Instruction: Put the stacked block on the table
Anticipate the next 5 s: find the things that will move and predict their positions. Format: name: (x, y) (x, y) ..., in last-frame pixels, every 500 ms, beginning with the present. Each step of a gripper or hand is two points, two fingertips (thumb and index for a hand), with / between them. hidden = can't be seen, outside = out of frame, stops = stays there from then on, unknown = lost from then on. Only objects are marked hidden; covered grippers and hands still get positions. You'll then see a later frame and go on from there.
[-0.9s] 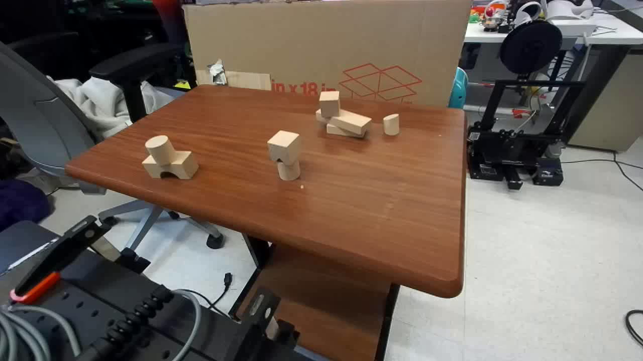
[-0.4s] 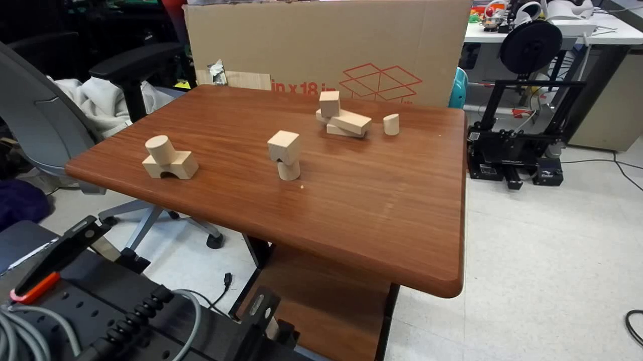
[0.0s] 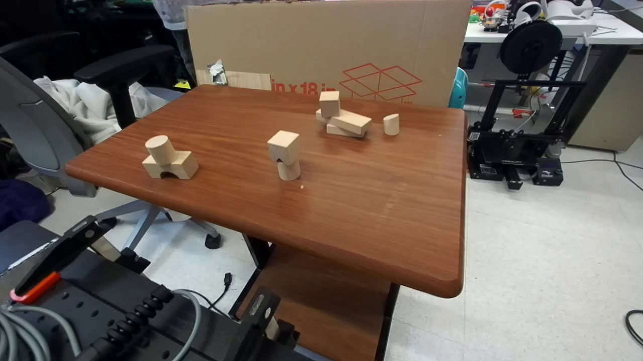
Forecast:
small notched wooden block: (284, 146) (284, 146) (284, 146) (284, 146) (284, 146) (284, 146) (284, 146) (282, 145) (284, 144) (276, 126) (262, 110)
human hand: outside outside outside (153, 39)/(151, 48) (162, 69)/(158, 76) (188, 55)/(178, 54) outside outside outside outside outside
gripper: outside outside outside outside (299, 96)/(230, 84) (309, 141)/(253, 126) (309, 159)/(269, 149) (299, 163)/(280, 159) (301, 162)/(283, 159) (296, 141)/(277, 140) (274, 121)/(256, 120)

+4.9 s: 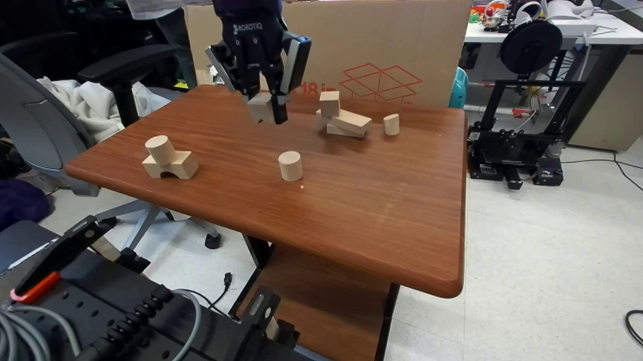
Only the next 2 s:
small notched wooden block: (263, 107) (260, 116) (257, 124) (258, 129) (261, 131)
gripper: (281, 124)/(263, 123) (266, 129)/(249, 128) (270, 142)/(254, 141) (276, 141)/(247, 139) (277, 122)/(230, 123)

